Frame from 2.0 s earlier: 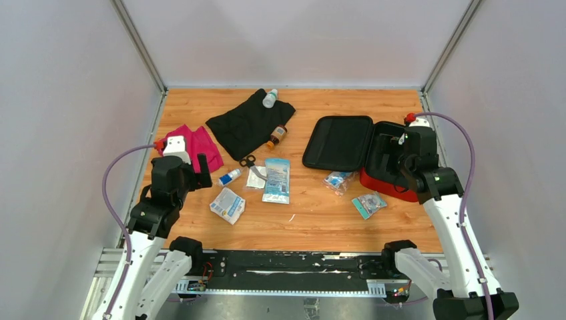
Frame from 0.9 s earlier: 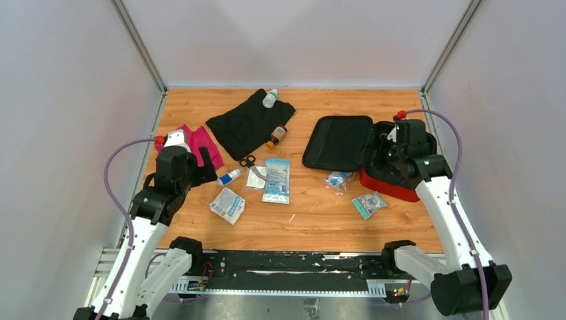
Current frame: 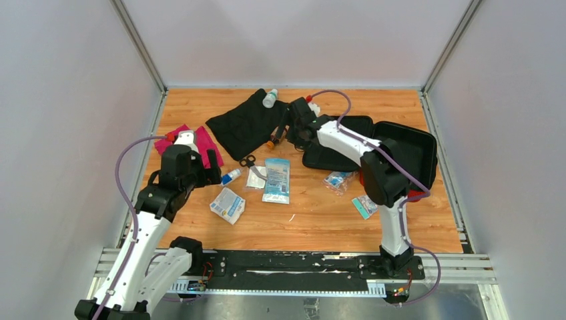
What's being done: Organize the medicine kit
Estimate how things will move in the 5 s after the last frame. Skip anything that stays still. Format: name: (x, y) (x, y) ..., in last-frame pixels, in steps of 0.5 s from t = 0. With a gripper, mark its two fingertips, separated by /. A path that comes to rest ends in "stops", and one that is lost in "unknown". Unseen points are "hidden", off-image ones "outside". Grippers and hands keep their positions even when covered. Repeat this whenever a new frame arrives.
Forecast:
long light-blue packet: (277, 180) (277, 180) (278, 181) (282, 180) (337, 152) (387, 143) (388, 153) (385, 155) stops
robot's left gripper: (192, 173)/(219, 169) (194, 173)/(221, 169) (197, 173)/(223, 170) (199, 173)/(225, 171) (200, 173)/(226, 171) (205, 171)/(230, 171) (207, 171)/(232, 172) (207, 171)/(232, 172) (205, 171)/(231, 171) (235, 166)/(259, 169) (241, 173)/(263, 177)
robot's right gripper: (278, 137)/(297, 146) (268, 165)/(285, 167) (270, 177)/(279, 176) (278, 176)/(278, 176) (333, 143)/(333, 143) (392, 134)/(392, 134) (387, 144)/(389, 144) (387, 142)/(400, 144) (370, 179)/(381, 187) (371, 198)/(381, 208) (376, 198)/(385, 207)

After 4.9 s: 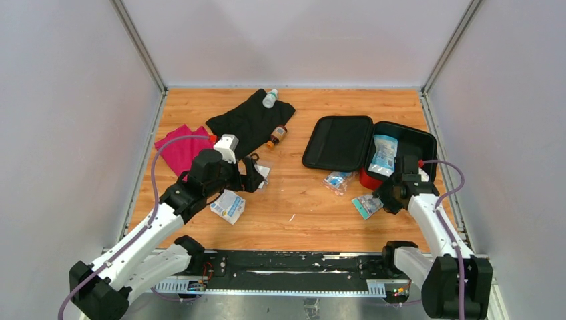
small teal-edged packet: (370, 204) (369, 204) (359, 200) (335, 190) (360, 159) (381, 156) (385, 166) stops
white gauze packet with blue print: (227, 205) (227, 205) (227, 205) (227, 205) (227, 205) (227, 205) (227, 205) (227, 205) (231, 203) (241, 199) (253, 194)
robot's left gripper: (240, 173)/(263, 177) (241, 173)/(264, 177) (242, 174)/(264, 178) (254, 179)/(273, 182) (244, 182)/(265, 183) (227, 192)/(250, 187) (209, 207)/(230, 193) (212, 221)/(227, 207) (223, 213)/(229, 207) (231, 208)/(231, 208) (249, 196)/(249, 196)
robot's right gripper: (376, 197)/(385, 206) (376, 201)/(382, 207) (373, 202)/(373, 202) (338, 190)/(338, 190) (364, 149)/(364, 149) (397, 156)/(397, 156) (386, 158)/(395, 161) (382, 151)/(394, 155) (381, 149)/(390, 153) (365, 161)/(378, 167) (348, 165)/(360, 169)

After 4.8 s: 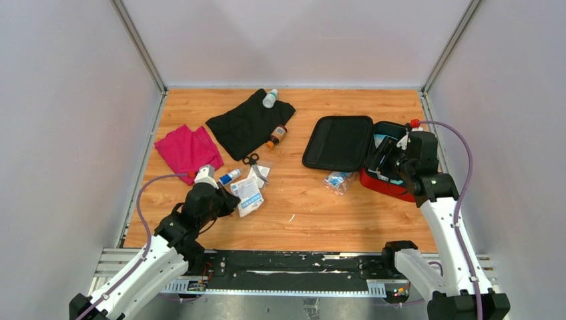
white gauze packet with blue print: (247, 196) (260, 192) (271, 190) (277, 190) (310, 155) hidden hidden hidden hidden hidden (407, 162)
robot's left gripper: (239, 199)/(239, 199) (254, 197)/(254, 197) (260, 193)/(260, 193) (266, 191)/(266, 191) (256, 176)/(271, 176) (227, 163)/(252, 167) (222, 164)/(247, 167) (224, 164)/(249, 168) (224, 164)/(249, 168) (223, 164)/(248, 167) (219, 164)/(244, 166)
robot's right gripper: (365, 160)/(377, 165) (317, 185)/(329, 183) (288, 199)/(301, 195) (277, 190)/(283, 189) (311, 156)/(311, 156) (397, 130)/(398, 130) (417, 142)/(417, 142) (418, 147)/(419, 147) (416, 153)/(418, 152) (404, 160)/(414, 157) (394, 138)/(410, 139)

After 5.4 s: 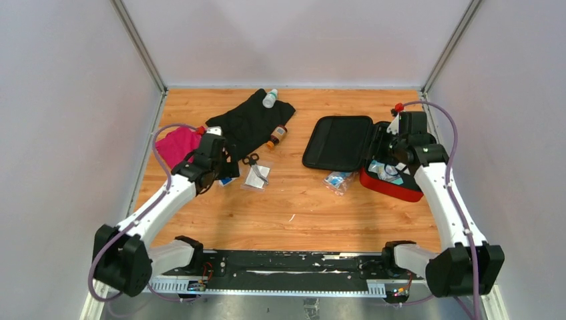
small white and blue roll: (230, 177) (232, 177) (234, 176) (236, 176) (250, 170) (263, 164) (270, 162) (322, 148) hidden (375, 156) (374, 155)
robot's left gripper: (212, 172)/(236, 169) (219, 169)/(241, 173) (225, 179)/(236, 180) (232, 178)/(238, 178) (259, 166)/(264, 166) (265, 166)/(268, 166) (263, 166)/(270, 165) (255, 169)/(271, 170) (243, 184)/(262, 187) (240, 191)/(260, 193) (240, 192)/(261, 193)
robot's right gripper: (362, 154)/(373, 157) (352, 170)/(363, 173) (352, 171)/(362, 173) (333, 179)/(341, 181) (277, 186)/(286, 184) (263, 176)/(271, 172) (263, 174)/(265, 173) (331, 155)/(336, 155) (386, 153)/(391, 155) (369, 156)/(378, 159) (378, 142)/(390, 147)

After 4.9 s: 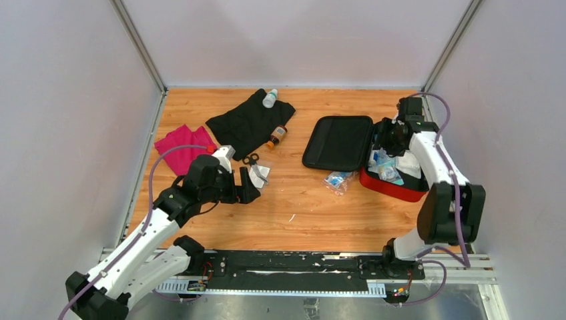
clear bag of blue sachets: (338, 181) (338, 181) (338, 181) (338, 181) (338, 181) (338, 181) (336, 180) (336, 181) (344, 180) (370, 155) hidden
robot's left gripper: (239, 192)/(260, 193) (242, 186)/(262, 186) (241, 182)/(259, 181) (241, 176)/(260, 175) (225, 163)/(247, 166) (221, 169)/(243, 174) stops
robot's right gripper: (374, 148)/(386, 152) (366, 154)/(376, 157) (360, 173)/(369, 176) (343, 181)/(352, 183) (338, 179)/(354, 186) (337, 187)/(352, 194) (338, 183)/(344, 186) (341, 187)/(341, 187) (340, 184)/(340, 184) (369, 147)/(369, 147) (405, 147)/(405, 147)

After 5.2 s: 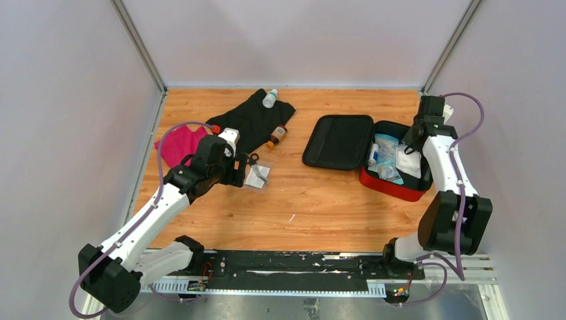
robot's left gripper: (222, 170)/(245, 175) (223, 170)/(245, 176) (224, 170)/(246, 176) (251, 137)/(273, 143) (267, 133)/(285, 141) (269, 135)/(283, 142) (275, 145)/(284, 150) (277, 143)/(285, 146) (275, 147)/(288, 150) stops
robot's right gripper: (411, 145)/(411, 145) (401, 155)/(413, 163) (385, 145)/(397, 152) (369, 174)/(381, 181) (366, 180)/(379, 187) (365, 182)/(377, 189) (365, 185)/(377, 191) (357, 180)/(365, 186) stops

